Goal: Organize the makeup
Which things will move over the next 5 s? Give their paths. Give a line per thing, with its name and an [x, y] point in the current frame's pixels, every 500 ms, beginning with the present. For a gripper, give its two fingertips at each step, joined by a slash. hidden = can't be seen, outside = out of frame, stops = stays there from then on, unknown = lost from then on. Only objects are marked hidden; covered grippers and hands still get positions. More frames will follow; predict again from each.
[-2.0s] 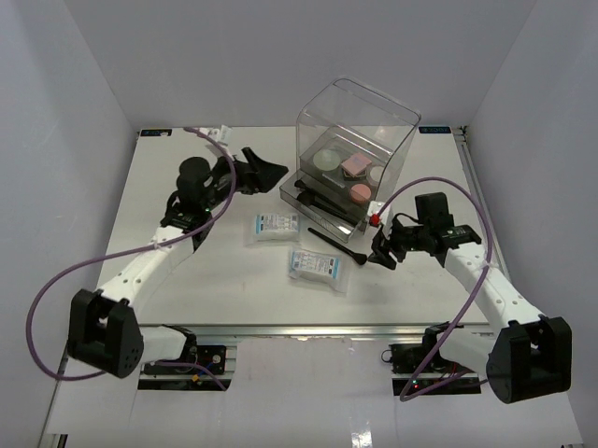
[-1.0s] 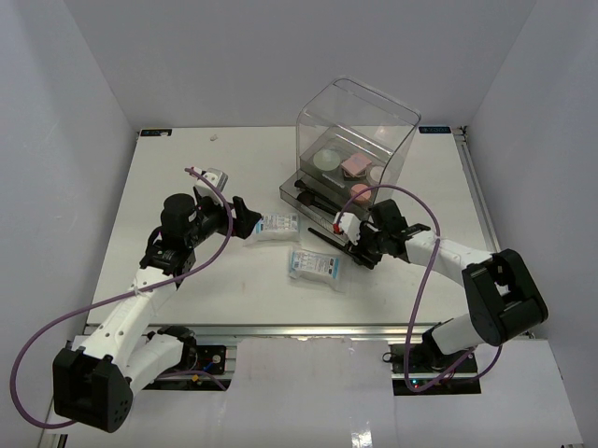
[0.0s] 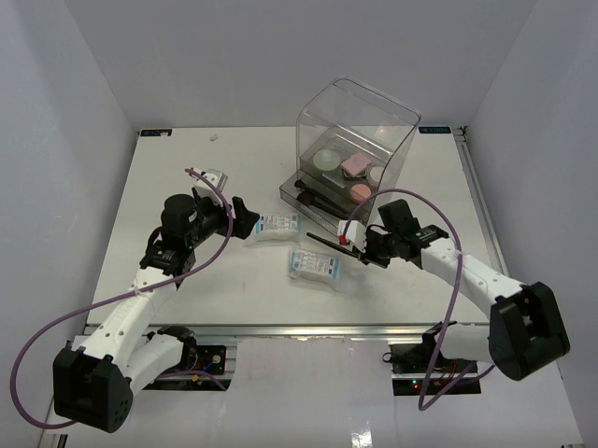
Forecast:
black makeup brush: [339, 248] [326, 232] [329, 193] [328, 201] hidden hidden hidden hidden hidden hidden hidden
clear drawer with brushes: [326, 203] [326, 203] [326, 203] [326, 203] [330, 198] [337, 189] [344, 180] stops
robot's left gripper: [232, 206]/[258, 215] [233, 206]/[259, 215] [234, 206]/[260, 216] [234, 206]/[260, 216] [228, 204]/[255, 213] [215, 200]/[245, 208] [220, 200]/[249, 209] [239, 203]/[263, 218] [287, 217]/[300, 217] [316, 214]/[322, 206] [328, 207]/[332, 202]
robot's right gripper: [361, 259]/[361, 259] [351, 242]/[351, 242] [344, 207]/[344, 206] [342, 209]/[346, 201] [303, 237]/[303, 237] [309, 222]/[309, 222] [323, 207]/[327, 198] [323, 215]/[328, 203] [354, 221]/[357, 212] [371, 227]/[373, 220] [371, 226]/[373, 219]

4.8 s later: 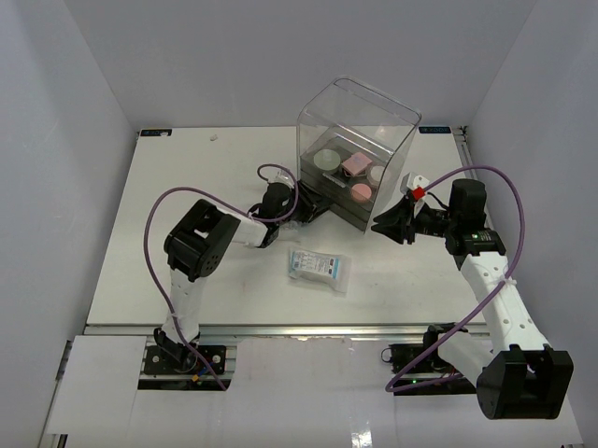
white and blue packet: [317, 267] [317, 267] [317, 267] [316, 267] [316, 268] [316, 268] [316, 268] [314, 267] [310, 264] [313, 245] [323, 221]
smoky translucent drawer tray: [344, 189] [344, 189] [344, 189] [334, 204] [326, 215] stops
robot's left gripper: [328, 206]/[332, 200] [330, 204]/[332, 200] [330, 203]/[331, 202] [317, 219]/[318, 219] [309, 231]/[316, 224] [295, 217]/[308, 212] [236, 203]/[264, 210] [212, 213]/[243, 219] stops
robot's right gripper: [371, 226]/[373, 219] [372, 225]/[375, 218] [373, 224]/[376, 218] [373, 225]/[376, 218] [370, 236]/[375, 220] [349, 271]/[348, 245] [325, 285]/[322, 260] [316, 279]/[314, 264] [310, 276]/[310, 275] [319, 222]/[319, 220] [321, 220]/[321, 219]

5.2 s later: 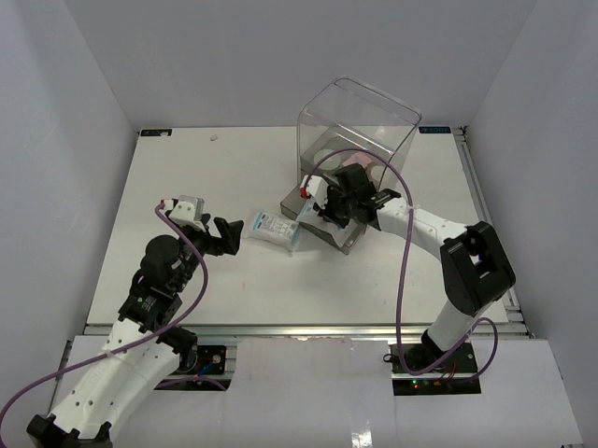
white and blue packet: [326, 219] [338, 223] [340, 222] stops
white and blue packet: [274, 230] [274, 230] [274, 230] [274, 230] [274, 230] [274, 230] [274, 230] [274, 230] [276, 230] [268, 229] [247, 212]
robot's left gripper: [210, 214]/[241, 220] [210, 214]/[241, 221] [210, 214]/[241, 221] [210, 214]/[241, 221] [210, 214]/[241, 221] [225, 219]/[254, 228] [245, 240]/[270, 234] [260, 247]/[274, 227] [267, 242]/[273, 230] [263, 238]/[265, 235] [238, 221]/[240, 220]
robot's right gripper: [325, 218]/[325, 217] [340, 225]/[343, 219] [325, 211]/[328, 204] [320, 217]/[322, 214] [329, 216]/[330, 213] [325, 216]/[327, 211] [330, 231]/[332, 218] [343, 228]/[347, 215] [344, 230]/[348, 216] [339, 237]/[343, 222] [325, 243]/[330, 228]

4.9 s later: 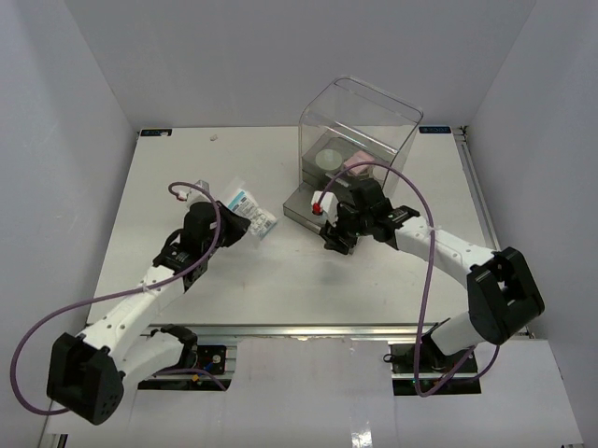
white and blue packet: [340, 217] [340, 219] [340, 219] [336, 224] [333, 229] stops
white and blue packet: [249, 212] [236, 215] [237, 217] [250, 213] [263, 208] [286, 201] [302, 205] [302, 216] [298, 220] stops
smoky translucent drawer tray: [329, 215] [329, 215] [328, 216] [322, 219] [317, 223] stops
robot's left gripper: [245, 222]/[247, 221] [231, 224]/[233, 223] [233, 227]/[235, 226] [240, 229]/[242, 229] [257, 218]/[259, 218] [279, 205]/[281, 205] [295, 208]/[297, 208] [286, 216]/[300, 220] [283, 205]/[307, 211] [289, 204]/[312, 210] [293, 212]/[315, 219]
robot's right gripper: [325, 246]/[329, 231] [330, 238]/[334, 228] [331, 236]/[331, 235] [323, 250]/[324, 250] [325, 249]/[326, 248] [328, 250]/[329, 248] stops

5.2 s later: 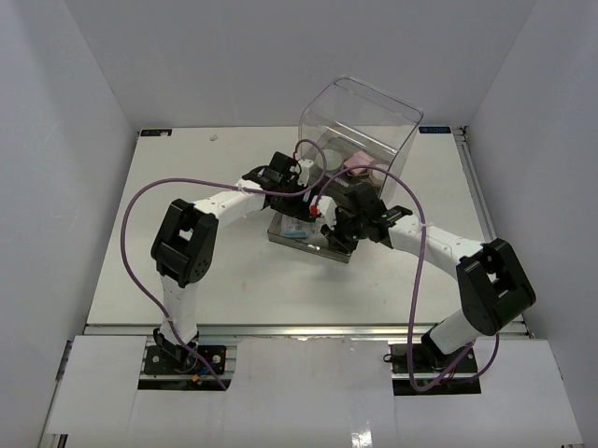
robot's left gripper: [293, 212]/[314, 220] [295, 213]/[316, 223] [298, 208]/[319, 219] [299, 196]/[321, 205] [300, 203]/[323, 211] [300, 207]/[322, 214] [301, 199]/[323, 206] [285, 195]/[310, 202] [225, 214]/[253, 218] [214, 221]/[243, 224] [214, 221]/[243, 224]
robot's right gripper: [329, 248]/[330, 244] [329, 246]/[330, 243] [329, 245]/[330, 242] [329, 245]/[330, 242] [330, 245]/[331, 242] [330, 246]/[332, 243] [329, 244]/[331, 241] [328, 247]/[329, 241] [315, 253]/[316, 246] [311, 254]/[312, 247] [308, 256]/[309, 250]

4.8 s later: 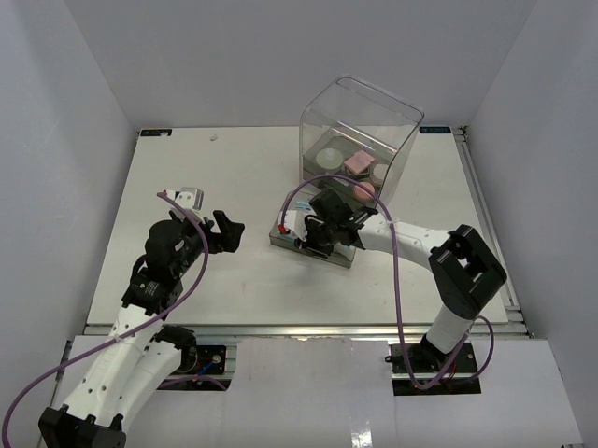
white and blue packet: [331, 234] [328, 233] [330, 234] [336, 235] [336, 237] [338, 236] [341, 234] [343, 233] [346, 231] [351, 232] [351, 232]
white and blue packet: [296, 223] [293, 223] [294, 223] [302, 220] [306, 215] [308, 213] [309, 213] [310, 214] [312, 214] stops
clear drawer with brushes: [349, 176] [349, 176] [349, 176] [350, 176] [355, 176] [358, 175] [360, 174] stops
smoky translucent drawer tray: [317, 229] [311, 228] [314, 230] [323, 229] [325, 226] [326, 225] [329, 224] [330, 224] [333, 222] [337, 224] [338, 224]
clear lidded makeup organizer: [358, 151] [358, 151] [358, 151] [359, 151] [364, 150] [367, 150] [368, 149] stops
robot's right gripper: [308, 254]/[309, 247] [306, 254]/[307, 251] [308, 255]/[309, 252] [314, 254]/[315, 251] [313, 247]/[314, 245] [313, 243]/[314, 241] [317, 245]/[318, 242] [320, 244]/[321, 242] [322, 240]/[324, 238] [329, 243]/[330, 241] [330, 243]/[331, 241]

